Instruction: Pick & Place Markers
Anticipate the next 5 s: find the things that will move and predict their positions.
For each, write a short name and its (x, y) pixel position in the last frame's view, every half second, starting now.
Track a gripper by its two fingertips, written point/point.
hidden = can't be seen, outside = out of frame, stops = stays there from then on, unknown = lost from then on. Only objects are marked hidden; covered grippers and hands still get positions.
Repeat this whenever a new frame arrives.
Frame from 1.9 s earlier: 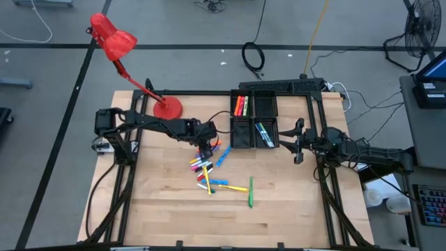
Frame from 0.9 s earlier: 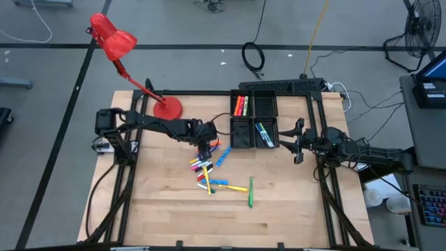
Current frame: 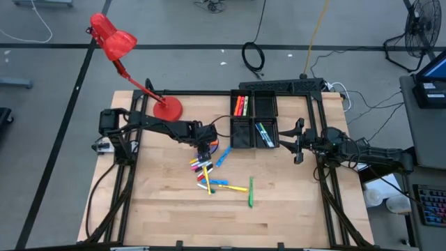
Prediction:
orange highlighter: (208, 145) (207, 146) (206, 146) (206, 146) (206, 146) (207, 145) (211, 131) (219, 115) (230, 100) (239, 91) (242, 93)
robot's left gripper: (207, 141)/(209, 147) (206, 143)/(208, 148) (207, 144)/(208, 148) (208, 144)/(209, 147) (208, 144)/(209, 147) (209, 140)/(209, 144) (213, 127)/(215, 131) (222, 112)/(224, 115) (226, 94)/(229, 96) (242, 90)/(245, 91) (242, 91)/(245, 93)

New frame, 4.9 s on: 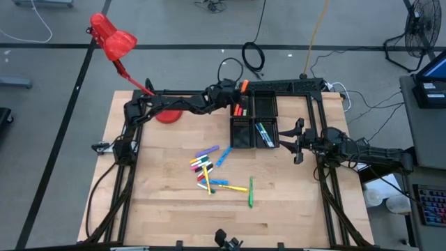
orange highlighter: (242, 92) (244, 98) (241, 104) stops
robot's left gripper: (242, 91)/(245, 93) (243, 93)/(247, 94) (244, 97)/(249, 106) (218, 131)/(220, 140) (216, 145)/(219, 152) (229, 163)/(230, 170) (226, 183)/(225, 191) (216, 176)/(215, 185) stops

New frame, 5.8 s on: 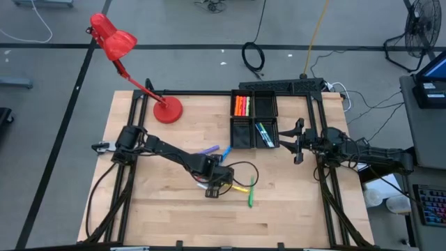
blue highlighter: (213, 181) hidden hidden hidden (241, 136) (243, 115) (243, 101) (242, 91) (240, 96) (239, 101) (238, 105)
robot's left gripper: (221, 177)/(221, 180) (224, 175)/(224, 179) (228, 174)/(228, 178) (232, 164)/(231, 168) (243, 137)/(243, 142) (245, 91)/(248, 94) (236, 80)/(240, 80) (241, 89)/(245, 90) (244, 89)/(249, 93) (221, 115)/(223, 121) (207, 137)/(210, 145)

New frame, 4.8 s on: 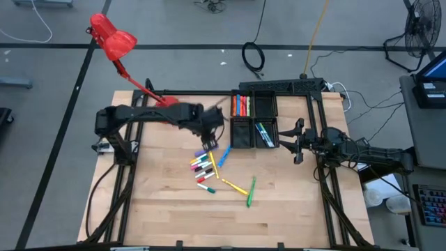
purple highlighter: (206, 150) (206, 150) (206, 150) (206, 149) (205, 146) (217, 128) (229, 110) (241, 93) (245, 97) (246, 105) (247, 105)
robot's left gripper: (208, 130)/(211, 136) (206, 141)/(209, 150) (203, 144)/(206, 153) (203, 145)/(205, 153) (204, 145)/(205, 147) (215, 121)/(217, 123) (234, 93)/(236, 95) (238, 95)/(240, 96) (242, 99)/(244, 100) (242, 100)/(247, 103) (244, 114)/(246, 120)

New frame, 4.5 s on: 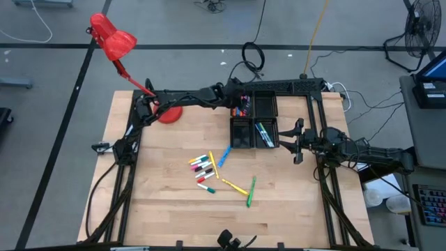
blue highlighter: (224, 156) (224, 156) hidden hidden hidden hidden hidden hidden hidden hidden (220, 138)
robot's left gripper: (242, 100)/(247, 103) (244, 114)/(246, 120) (227, 148)/(229, 155) (214, 149)/(220, 158) (217, 151)/(225, 159) (219, 154)/(226, 162) (217, 153)/(224, 161) (217, 153)/(223, 160) (219, 153)/(221, 155) (218, 147)/(220, 149) (215, 142)/(217, 144)

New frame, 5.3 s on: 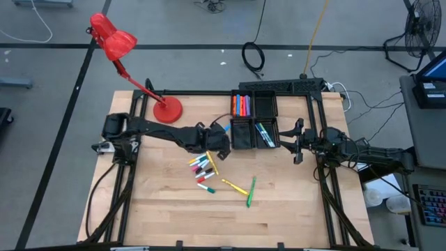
blue highlighter: (222, 133) (238, 112) (238, 93) (240, 92) (245, 99) (243, 103) stops
robot's left gripper: (218, 136)/(221, 138) (235, 112)/(238, 114) (236, 98)/(239, 99) (235, 96)/(238, 98) (239, 102)/(242, 104) (240, 101)/(244, 103) (239, 101)/(245, 107) (204, 128)/(209, 138) (199, 155)/(202, 167) (190, 152)/(195, 162) (189, 152)/(193, 160)

